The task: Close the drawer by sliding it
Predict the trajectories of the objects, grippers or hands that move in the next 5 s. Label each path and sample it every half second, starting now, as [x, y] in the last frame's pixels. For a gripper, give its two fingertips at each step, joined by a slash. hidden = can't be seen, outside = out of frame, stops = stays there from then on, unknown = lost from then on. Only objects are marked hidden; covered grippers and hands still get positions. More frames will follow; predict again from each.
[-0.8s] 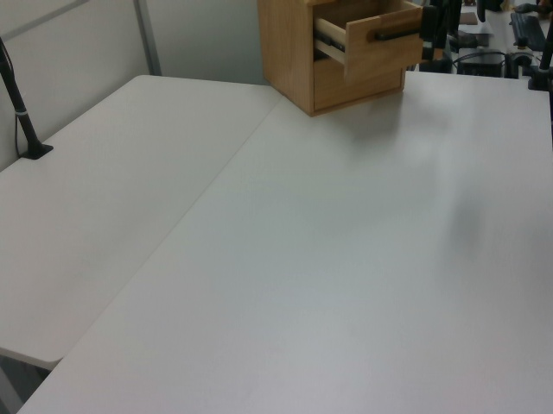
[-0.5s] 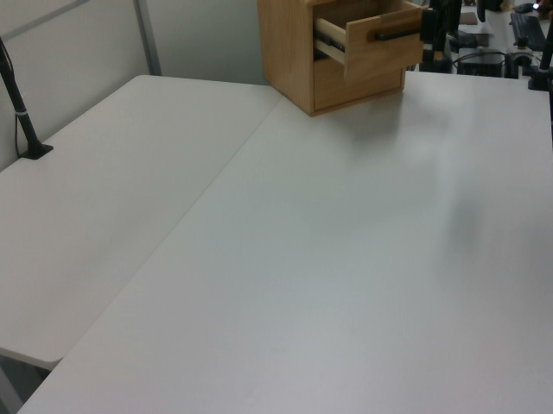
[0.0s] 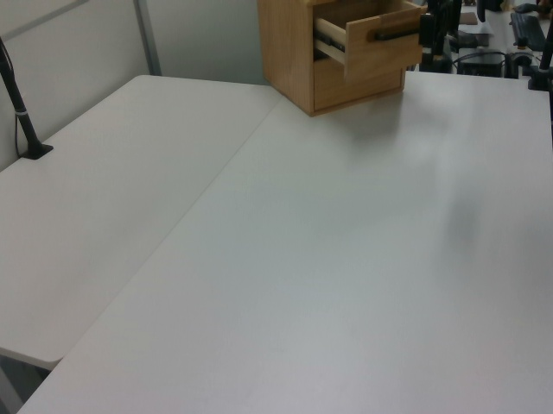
wooden drawer with black handle: [377, 34] [377, 34] [377, 34] [377, 34] [365, 28] [353, 21] [345, 17] stops
gripper: [437, 55]/[428, 64] [436, 57]/[430, 62] [426, 59]/[419, 63] [418, 51]/[410, 53] [403, 42]/[395, 44] [382, 29]/[374, 31] [375, 23]/[367, 25] [372, 23]/[364, 25] [376, 23]/[366, 25] [407, 36]/[394, 44] [420, 34]/[404, 48]

